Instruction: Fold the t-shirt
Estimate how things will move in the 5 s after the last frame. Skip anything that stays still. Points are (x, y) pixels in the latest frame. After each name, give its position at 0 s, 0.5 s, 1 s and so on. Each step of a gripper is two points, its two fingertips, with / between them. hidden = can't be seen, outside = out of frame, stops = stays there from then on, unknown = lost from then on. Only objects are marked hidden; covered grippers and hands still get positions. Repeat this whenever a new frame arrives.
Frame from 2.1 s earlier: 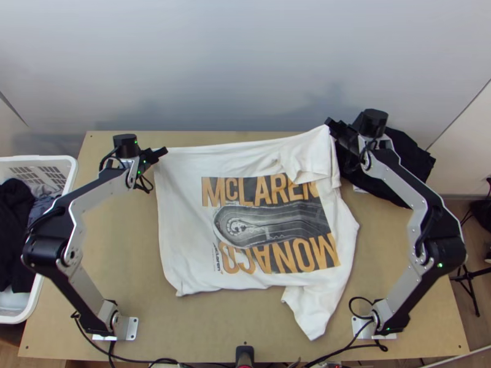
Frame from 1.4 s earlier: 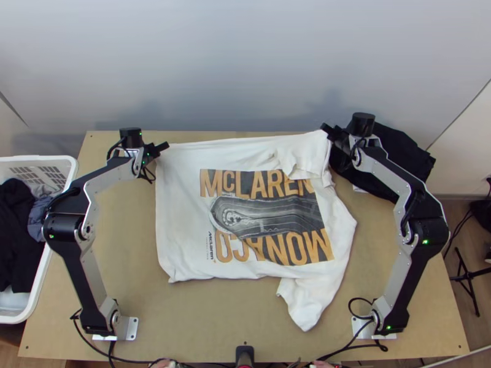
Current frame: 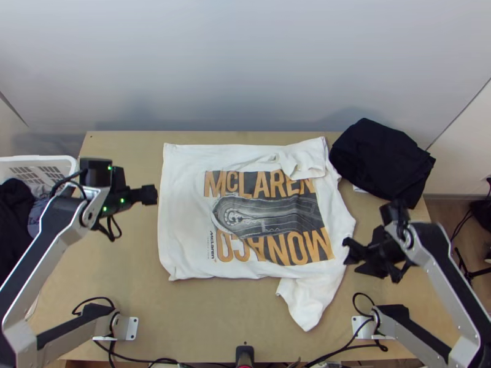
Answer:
white printed t-shirt: (255, 219) (255, 219) (255, 219) (255, 219) (255, 219) (255, 219) (255, 219) (255, 218) (254, 209) (246, 178) (234, 138)
robot's left gripper: (131, 196)/(157, 193) (131, 212)/(159, 213) (131, 215)/(158, 216) (133, 231)/(160, 237) (148, 267)/(169, 280) (158, 273)/(180, 283) (164, 275)/(175, 278) (167, 281)/(168, 281) (164, 240)/(164, 240) (121, 200)/(121, 200) (82, 131)/(82, 131)
robot's right gripper: (342, 264)/(354, 271) (341, 272)/(348, 277) (337, 275)/(345, 279) (334, 274)/(340, 277) (336, 272)/(337, 272) (337, 268)/(337, 268) (337, 268)/(337, 268) (336, 265)/(337, 266) (339, 227)/(339, 227) (349, 184)/(349, 184) (350, 116)/(350, 116)

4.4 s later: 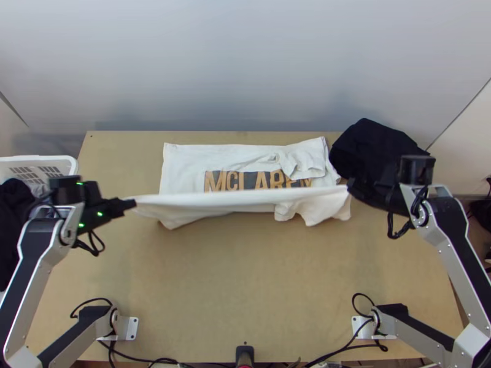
white printed t-shirt: (248, 183) (235, 144) (221, 114) (245, 156) (252, 226) (246, 190) (238, 138) (252, 120) (242, 216) (229, 254) (230, 256)
robot's left gripper: (126, 205)/(126, 205) (88, 140)/(88, 140) (17, 81)/(17, 81) outside outside (107, 192)/(107, 192) (78, 108)/(78, 108) outside outside (86, 169)/(86, 169) (128, 178)/(128, 178)
robot's right gripper: (348, 189)/(348, 189) (348, 129)/(348, 129) (403, 32)/(403, 32) outside outside (342, 177)/(343, 177) (375, 89)/(375, 89) outside outside (342, 154)/(342, 154) (317, 179)/(317, 179)

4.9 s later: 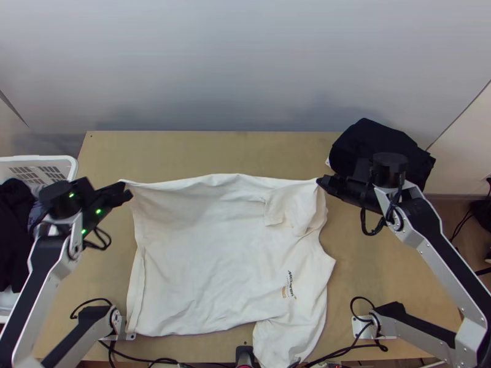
white printed t-shirt: (230, 258) (230, 253) (227, 243) (227, 233) (227, 230) (227, 233) (227, 237) (228, 233) (227, 234) (226, 236) (226, 239)
robot's left gripper: (125, 183)/(125, 183) (135, 164)/(135, 164) (143, 159)/(143, 159) (145, 153)/(145, 153) (144, 151)/(144, 151) (137, 164)/(137, 164) (135, 175)/(135, 175) (137, 169)/(137, 169) (132, 161)/(132, 161) (136, 175)/(136, 175) (138, 188)/(138, 188)
robot's right gripper: (316, 179)/(316, 179) (320, 170)/(320, 170) (315, 166)/(315, 166) (318, 157)/(319, 158) (326, 151)/(326, 151) (330, 166)/(330, 166) (331, 175)/(331, 175) (329, 156)/(330, 156) (325, 159)/(325, 159) (326, 176)/(326, 177) (324, 194)/(324, 194)

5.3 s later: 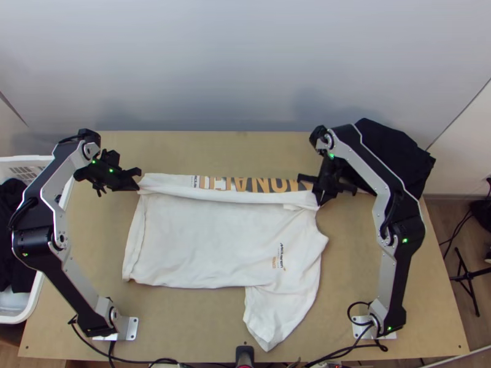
robot's left gripper: (137, 190)/(137, 190) (138, 193)/(138, 193) (128, 190)/(147, 188) (123, 202)/(144, 202) (126, 216)/(147, 216) (126, 215)/(147, 216) (129, 212)/(151, 213) (128, 217)/(150, 219) (113, 261)/(130, 272) (116, 270)/(127, 279) (127, 278)/(127, 278)
robot's right gripper: (320, 207)/(320, 207) (316, 215)/(316, 215) (302, 203)/(328, 209) (304, 244)/(337, 251) (303, 309)/(327, 311) (301, 319)/(315, 318) (295, 308)/(308, 306) (300, 297)/(301, 297) (301, 295)/(301, 295) stops

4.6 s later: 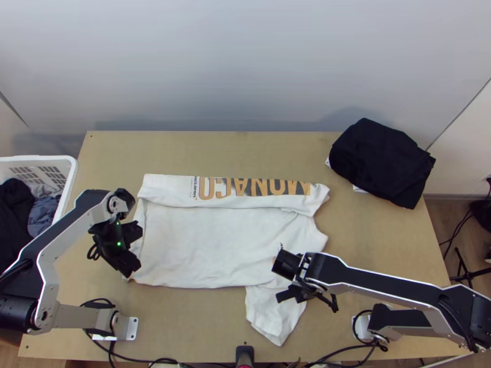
white printed t-shirt: (226, 240) (226, 240) (226, 231) (225, 222) (225, 210) (226, 205) (228, 203) stops
robot's left gripper: (117, 271)/(128, 279) (126, 277)/(126, 277) (119, 265)/(119, 265) (124, 230)/(124, 230) (126, 201)/(126, 201) (135, 171)/(135, 171) (139, 173)/(140, 173) (132, 157)/(151, 154) (118, 180)/(132, 174) (127, 199)/(140, 195) (143, 205)/(155, 201)
robot's right gripper: (301, 295)/(302, 295) (299, 291)/(300, 291) (309, 278)/(309, 278) (305, 248)/(305, 248) (306, 209)/(306, 209) (300, 188)/(301, 188) (303, 175)/(304, 175) (296, 150)/(320, 155) (319, 150)/(344, 158) (326, 149)/(351, 160) (332, 148)/(357, 160)

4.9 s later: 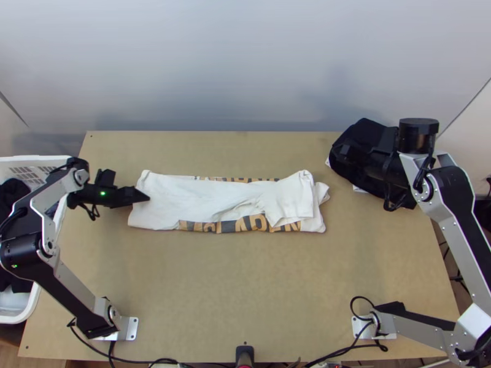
white printed t-shirt: (229, 202) (232, 202) (193, 201) (196, 195) (223, 198) (234, 199) (236, 199) (236, 199) (236, 199) (226, 199) (252, 171)
robot's left gripper: (138, 204)/(151, 200) (163, 202)/(167, 201) (114, 189)/(115, 189) (150, 177)/(150, 177) (221, 182)/(222, 182) (258, 194)/(271, 196) (254, 155)/(274, 158) (206, 149)/(226, 150) (192, 150)/(213, 152) (191, 155)/(211, 156) (188, 156)/(208, 157)
robot's right gripper: (331, 148)/(356, 160) (334, 149)/(359, 162) (338, 155)/(363, 167) (335, 156)/(360, 169) (347, 155)/(371, 169) (349, 164)/(373, 179) (313, 178)/(336, 191) (282, 190)/(298, 203) (267, 198)/(283, 209) (249, 200)/(262, 207) (271, 162)/(273, 164)

